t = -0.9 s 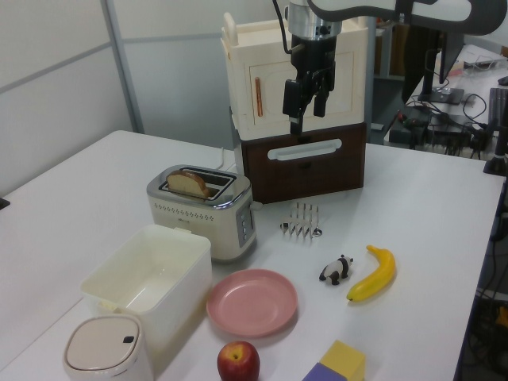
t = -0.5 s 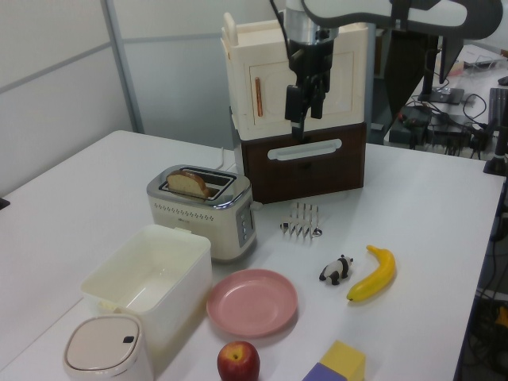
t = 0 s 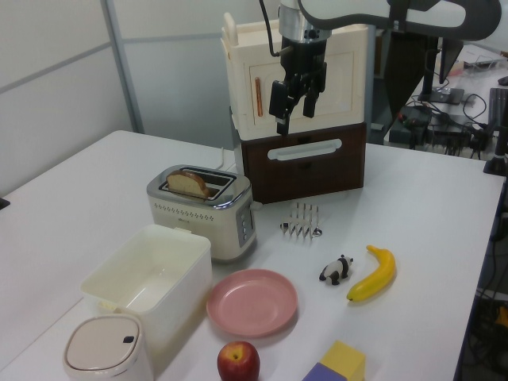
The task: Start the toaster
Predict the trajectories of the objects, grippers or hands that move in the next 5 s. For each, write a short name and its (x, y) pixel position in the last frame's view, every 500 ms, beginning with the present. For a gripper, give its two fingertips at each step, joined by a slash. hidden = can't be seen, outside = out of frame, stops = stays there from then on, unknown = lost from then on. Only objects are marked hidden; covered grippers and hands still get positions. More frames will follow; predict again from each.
slice of bread: (189, 189) (189, 189) (189, 189) (189, 189) (189, 189) (189, 189) (189, 189) (189, 190) (190, 195) (190, 198) (191, 202)
toaster lever: (256, 206) (256, 206) (256, 206) (256, 206) (256, 206) (256, 206) (256, 206) (256, 207) (257, 214) (257, 218) (258, 224)
gripper: (307, 118)/(283, 134) (288, 140)/(280, 146) (280, 152)/(280, 152) (262, 185)/(261, 185) (259, 194)/(259, 194) (262, 204)/(262, 204) (261, 202)/(261, 203) (261, 205)/(261, 205) (261, 209)/(261, 209) (261, 212)/(261, 212) (262, 219)/(262, 219)

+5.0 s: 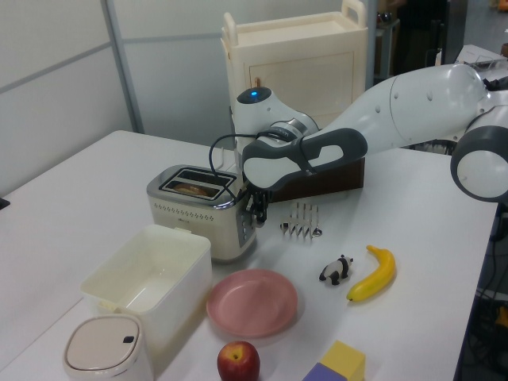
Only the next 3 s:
slice of bread: (191, 202) (191, 202) (190, 194) (189, 189) stops
toaster lever: (258, 224) (258, 223) (257, 213) (256, 206) stops
gripper: (262, 219)/(262, 219) (262, 221)/(262, 221) (261, 219)/(261, 219) (257, 184)/(257, 185) (265, 147)/(264, 147) (277, 133)/(276, 133) (287, 144)/(282, 147)

